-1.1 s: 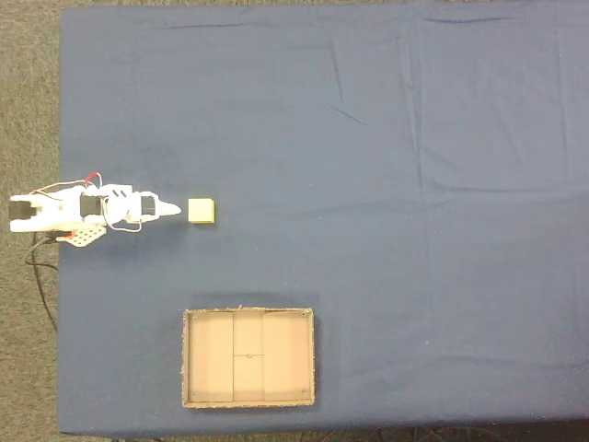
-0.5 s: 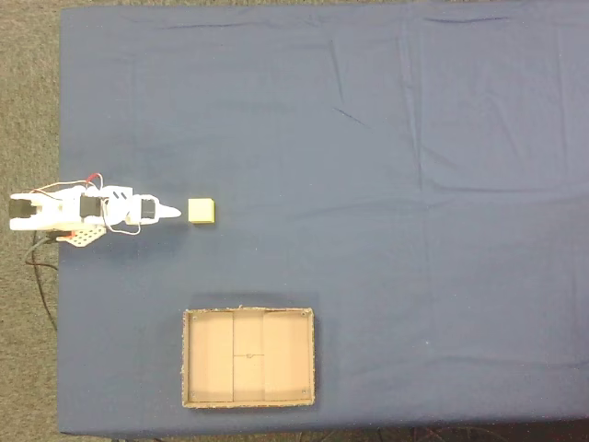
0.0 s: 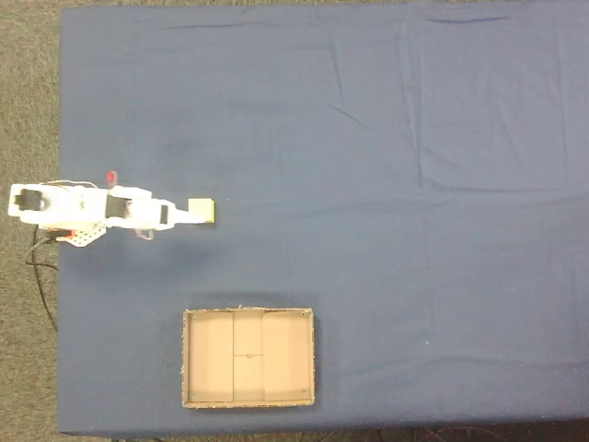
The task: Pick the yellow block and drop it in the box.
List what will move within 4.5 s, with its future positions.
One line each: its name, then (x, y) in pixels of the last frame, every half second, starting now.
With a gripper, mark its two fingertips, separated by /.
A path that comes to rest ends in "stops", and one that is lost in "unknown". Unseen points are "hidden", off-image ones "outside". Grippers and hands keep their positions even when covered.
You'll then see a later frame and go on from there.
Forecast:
yellow block: (202, 211) (202, 211) (200, 210) (215, 272) (235, 362) (252, 383) (249, 382) (246, 380) stops
gripper: (178, 220)/(150, 223) (195, 216)/(165, 221) (195, 211)/(177, 215) (218, 280)/(208, 278) (233, 368)/(221, 361) (231, 353)/(207, 346) (203, 220)/(203, 220) (182, 207)/(182, 207) stops

